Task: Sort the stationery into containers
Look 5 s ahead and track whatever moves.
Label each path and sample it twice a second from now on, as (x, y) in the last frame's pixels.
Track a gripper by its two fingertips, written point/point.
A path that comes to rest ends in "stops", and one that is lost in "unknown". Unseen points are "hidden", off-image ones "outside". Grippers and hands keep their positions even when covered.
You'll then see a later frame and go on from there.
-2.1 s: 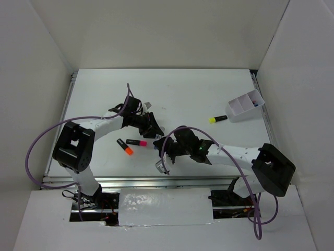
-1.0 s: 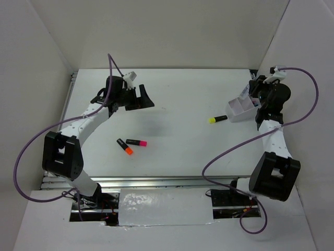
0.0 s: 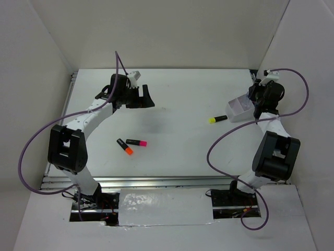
clear bottle with blue cap: (247, 99) (245, 105) (244, 108) (244, 108) hidden hidden hidden (244, 108) stops
yellow-capped highlighter: (218, 119) (218, 119) (218, 119) (218, 119) (218, 119) (218, 119) (211, 116) (219, 103) (233, 99) (235, 97) (235, 103)
robot's left gripper: (141, 105)/(154, 105) (141, 105)/(154, 104) (143, 104)/(155, 105) (144, 105)/(154, 107) (141, 104)/(150, 105) (141, 105)/(150, 106) (141, 106)/(150, 107) stops
robot's right gripper: (251, 88)/(255, 88) (247, 93)/(253, 93) (233, 88)/(239, 85) (211, 119)/(213, 110) (208, 124)/(207, 113) (214, 125)/(211, 116) (210, 124)/(208, 120) (212, 98)/(214, 95) (235, 90)/(239, 90) (237, 88)/(241, 88) (234, 94)/(238, 94)

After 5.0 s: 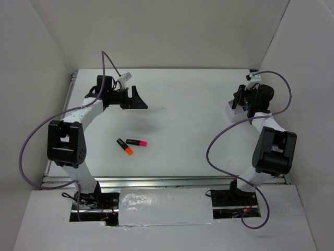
yellow-capped highlighter: (235, 103) (233, 106) (233, 109) (234, 110) (234, 110) (234, 110) hidden hidden (234, 110) stops
pink-capped highlighter: (136, 142) (136, 142) (136, 142) (136, 142) (136, 142) (136, 142) (148, 137) (162, 131) (164, 131) (165, 132) (189, 118)
robot's left gripper: (139, 107)/(147, 106) (139, 108)/(147, 107) (134, 108)/(143, 109) (131, 126)/(135, 136) (136, 137)/(137, 147) (136, 138)/(136, 147) (145, 138)/(146, 142) (164, 128)/(164, 132) (165, 130)/(166, 134) (166, 131)/(166, 135) (160, 121)/(163, 132)
robot's right gripper: (235, 94)/(239, 93) (231, 93)/(236, 92) (230, 94)/(237, 92) (228, 88)/(235, 85) (225, 94)/(232, 91) (221, 100)/(228, 96) (205, 110)/(211, 105) (175, 127)/(178, 120) (168, 132)/(171, 125) (169, 129)/(170, 127) (182, 118)/(184, 116)

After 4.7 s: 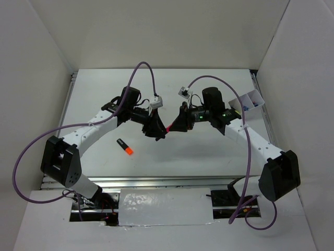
pink-capped highlighter: (165, 132) (201, 111) (239, 101) (242, 98) (239, 99) (236, 105) (234, 108) (234, 108) (234, 108) (234, 108) hidden
orange-capped highlighter: (125, 146) (125, 146) (125, 146) (125, 146) (125, 146) (125, 146) (125, 146) (125, 146) (125, 146) (129, 144) (165, 127)
robot's left gripper: (165, 130)/(166, 137) (150, 112)/(157, 123) (146, 109)/(154, 119) (143, 108)/(151, 118) (142, 108)/(150, 118) (138, 108)/(146, 117) (129, 121)/(130, 134) (124, 132)/(119, 145) (127, 137)/(121, 148) (128, 142)/(126, 146) (162, 126)/(163, 131)
robot's right gripper: (169, 128)/(170, 126) (200, 109)/(202, 107) (240, 100)/(244, 99) (242, 96)/(247, 96) (238, 97)/(243, 96) (236, 103)/(242, 102) (231, 100)/(240, 99) (226, 103)/(234, 102) (224, 104)/(233, 103) (221, 104)/(229, 102) (197, 113)/(202, 111)

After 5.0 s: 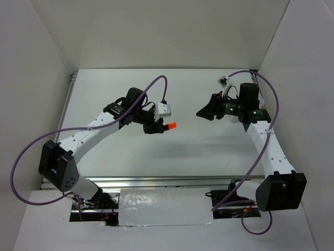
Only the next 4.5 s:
orange-capped highlighter: (166, 127) (171, 127) (173, 128) (174, 130) (173, 130) (208, 109) (238, 95) (240, 98) (239, 103) (237, 105)
robot's left gripper: (162, 126)/(163, 131) (167, 127)/(168, 132) (168, 128)/(170, 133) (169, 130)/(171, 134) (168, 127)/(170, 135) (153, 112)/(162, 124) (152, 113)/(161, 125) (152, 113)/(161, 125) (152, 113)/(161, 125) (145, 110)/(156, 119)
robot's right gripper: (197, 113)/(202, 111) (182, 123)/(186, 122) (176, 126)/(180, 126) (176, 125)/(178, 126) (176, 127)/(177, 127) (205, 109)/(207, 109) (238, 95)/(240, 95) (240, 97)/(242, 97) (239, 100)/(242, 100) (232, 96)/(243, 95)

